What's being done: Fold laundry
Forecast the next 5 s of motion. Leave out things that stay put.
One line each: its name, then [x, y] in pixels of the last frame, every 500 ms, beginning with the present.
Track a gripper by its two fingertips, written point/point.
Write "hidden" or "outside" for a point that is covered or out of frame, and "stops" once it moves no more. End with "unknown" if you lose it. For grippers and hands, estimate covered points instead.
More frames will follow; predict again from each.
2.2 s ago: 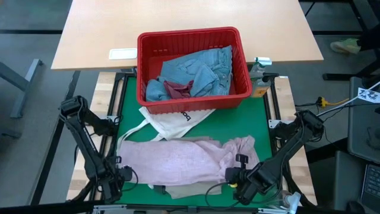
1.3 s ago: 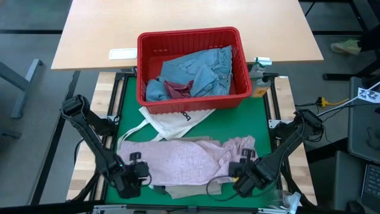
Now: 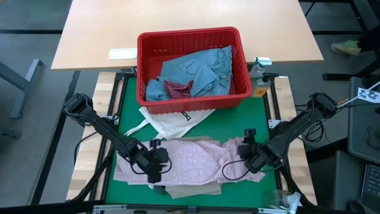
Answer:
robot's right gripper: [243, 149]/[242, 142] [237, 152]/[235, 146] [239, 148]/[239, 147] [254, 147]/[254, 146] [262, 147]/[262, 146] [262, 150]/[263, 145] [266, 150]/[266, 144] [266, 150]/[266, 143] [265, 151]/[264, 144] [261, 160]/[260, 153] [257, 163]/[258, 156]

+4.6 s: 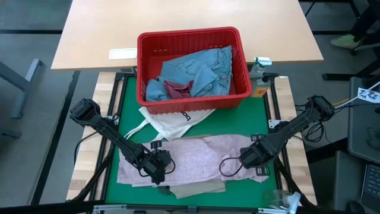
robot's left gripper: [167, 159]/[167, 164] [167, 159]/[167, 164] [167, 159]/[167, 164] [167, 159]/[167, 164] [167, 158]/[168, 164] [167, 158]/[168, 163] [167, 158]/[168, 163] [167, 158]/[168, 164] [167, 158]/[167, 164] [173, 163]/[173, 169] [149, 157]/[149, 163]
robot's right gripper: [258, 162]/[257, 155] [255, 163]/[256, 156] [251, 170]/[252, 163] [252, 168]/[252, 161] [250, 165]/[250, 161] [251, 172]/[251, 172] [267, 184]/[267, 183] [268, 183]/[268, 181] [270, 180]/[270, 174] stops

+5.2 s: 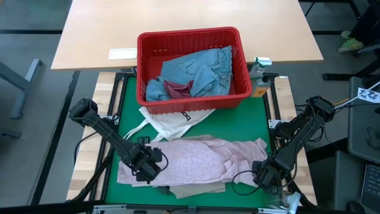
light pink shirt: [194, 163] [194, 163] [194, 163] [194, 162] [194, 162] [194, 162] [194, 162] [204, 164] [212, 163] [216, 162] [217, 161]
robot's left gripper: [149, 155]/[149, 161] [142, 149]/[143, 157] [132, 142]/[132, 151] [132, 144]/[131, 152] [132, 147]/[132, 148] [133, 151]/[133, 151] [141, 157]/[141, 157] [166, 164]/[166, 164] [194, 158]/[194, 158] [206, 156]/[206, 156] [212, 148]/[212, 148]
robot's right gripper: [271, 181]/[272, 176] [271, 181]/[272, 176] [271, 181]/[272, 176] [271, 182]/[272, 176] [271, 182]/[272, 176] [269, 185]/[269, 179] [251, 181]/[251, 175] [247, 177]/[247, 171] [244, 174]/[245, 168] [243, 173]/[244, 167] [239, 172]/[239, 166]

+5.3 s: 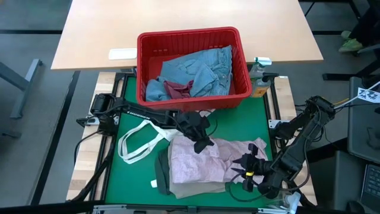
robot's left gripper: [213, 145]/[213, 145] [213, 143]/[212, 148] [213, 140]/[211, 147] [210, 144]/[208, 152] [207, 149]/[205, 156] [189, 165]/[186, 172] [179, 168]/[176, 176] [176, 168]/[174, 176] [175, 151]/[174, 160] [178, 142]/[179, 149] [166, 134]/[166, 141]
robot's right gripper: [231, 168]/[233, 162] [230, 169]/[231, 162] [218, 165]/[219, 159] [210, 160]/[211, 154] [210, 166]/[210, 160] [207, 160]/[208, 154] [210, 177]/[210, 172] [211, 180]/[211, 175] [208, 180]/[207, 174] stops

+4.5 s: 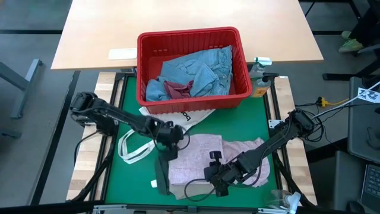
robot's left gripper: [178, 142]/[179, 149] [166, 134]/[166, 141] [164, 148]/[165, 154] [166, 152]/[167, 157] [168, 156]/[171, 161] [169, 156]/[171, 161] [169, 157]/[171, 162] [168, 158]/[170, 163] [168, 163]/[170, 167] [167, 163]/[170, 168] [171, 156]/[174, 163]

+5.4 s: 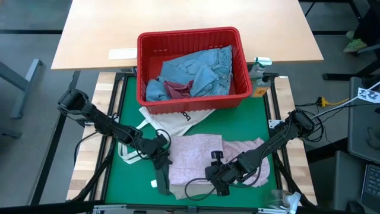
robot's left gripper: [169, 156]/[172, 163] [171, 155]/[175, 162] [173, 156]/[177, 163] [174, 157]/[176, 162] [173, 164]/[174, 165] [171, 163]/[171, 163] [167, 160]/[167, 160] [163, 162]/[163, 164] [153, 162]/[153, 166] stops
robot's right gripper: [209, 178]/[209, 171] [209, 178]/[209, 171] [209, 178]/[209, 171] [209, 178]/[209, 171] [209, 176]/[208, 170] [202, 181]/[202, 175] [198, 184]/[197, 178] [197, 186]/[196, 180] [198, 189]/[197, 178] [211, 186]/[212, 171] [238, 165]/[240, 151]

